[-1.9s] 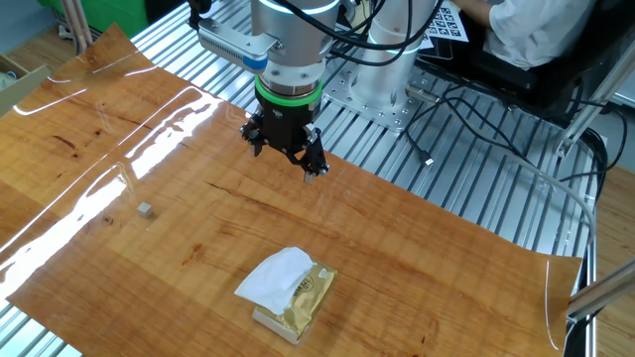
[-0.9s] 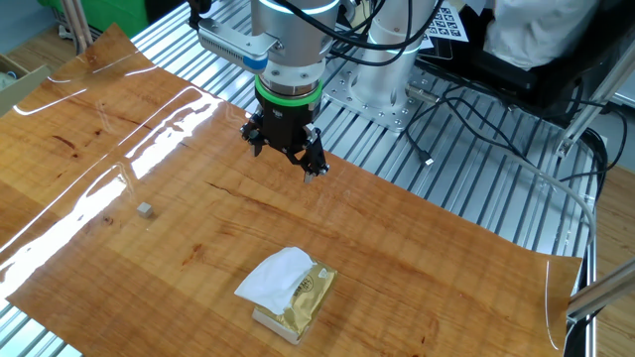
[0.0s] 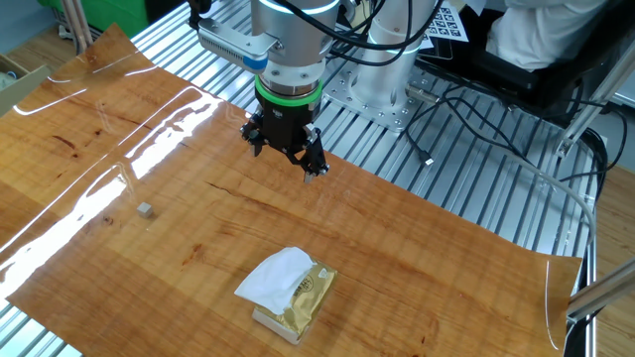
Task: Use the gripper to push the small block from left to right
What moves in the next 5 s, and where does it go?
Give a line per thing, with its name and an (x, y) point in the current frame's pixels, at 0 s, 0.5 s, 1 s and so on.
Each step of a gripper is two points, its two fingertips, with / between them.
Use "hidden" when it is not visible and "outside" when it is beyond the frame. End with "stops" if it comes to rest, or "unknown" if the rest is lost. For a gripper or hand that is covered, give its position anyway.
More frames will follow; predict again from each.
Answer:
gripper: (307, 178)/(258, 152) (306, 179)/(259, 156) (296, 178)/(270, 165) (285, 172)/(283, 171) (281, 173)/(281, 173) (264, 179)/(264, 179) (252, 181)/(252, 181) (236, 181)/(236, 181) (221, 183)/(221, 183) (197, 185)/(197, 185) (178, 186)/(178, 186)

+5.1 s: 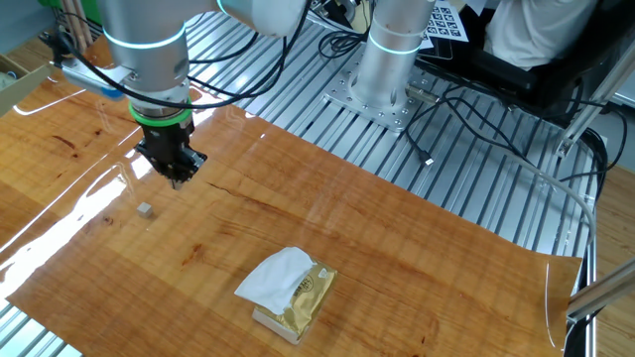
gripper: (178, 186)/(178, 186) (180, 185)/(180, 185) (180, 186)/(180, 186) (180, 185)/(180, 185) (179, 186)/(179, 186) (174, 187)/(174, 187) (157, 191)/(157, 191) (139, 194)/(139, 194) (133, 194)/(133, 194) stops

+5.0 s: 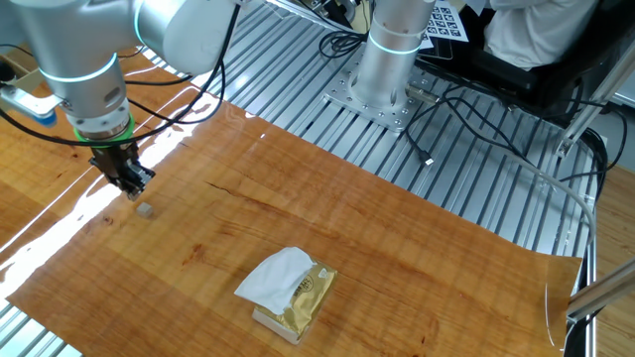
small wooden block: (145, 210) (145, 210) (145, 210) (145, 210) (144, 216) (144, 216) (144, 216) (144, 216) (144, 216) (151, 222) (157, 227)
gripper: (135, 197)/(135, 197) (137, 198)/(137, 198) (140, 199)/(140, 199) (146, 202)/(146, 202) (147, 206)/(147, 206) (145, 202)/(145, 202) (137, 204)/(137, 204) (135, 208)/(135, 208) (139, 211)/(139, 211) (146, 216)/(146, 216) (151, 221)/(151, 221)

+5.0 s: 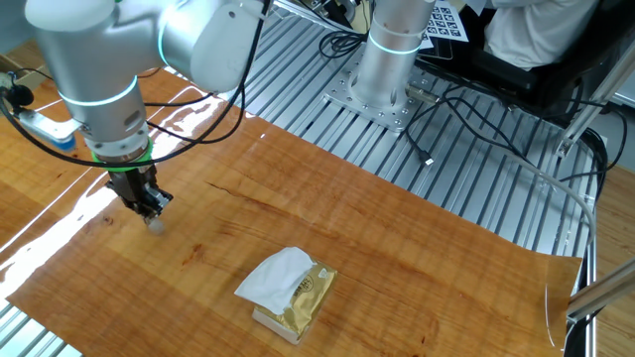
gripper: (151, 221)/(151, 221) (156, 221)/(156, 221) (140, 214)/(140, 214) (97, 191)/(97, 191) (75, 187)/(75, 187) (105, 201)/(105, 201) (130, 212)/(130, 212) (147, 216)/(147, 216) stops

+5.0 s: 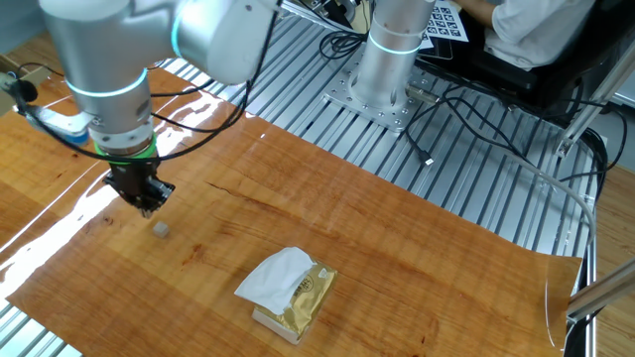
small wooden block: (161, 229) (161, 229) (163, 231) (172, 236) (189, 244) (204, 252) (224, 262) stops
gripper: (149, 216)/(149, 216) (153, 219)/(153, 219) (157, 226)/(157, 226) (167, 232)/(167, 232) (182, 239)/(182, 239) (202, 246)/(202, 246) (222, 251)/(222, 251) (224, 251)/(224, 251) (221, 222)/(221, 222) (206, 204)/(206, 204) (201, 199)/(201, 199)

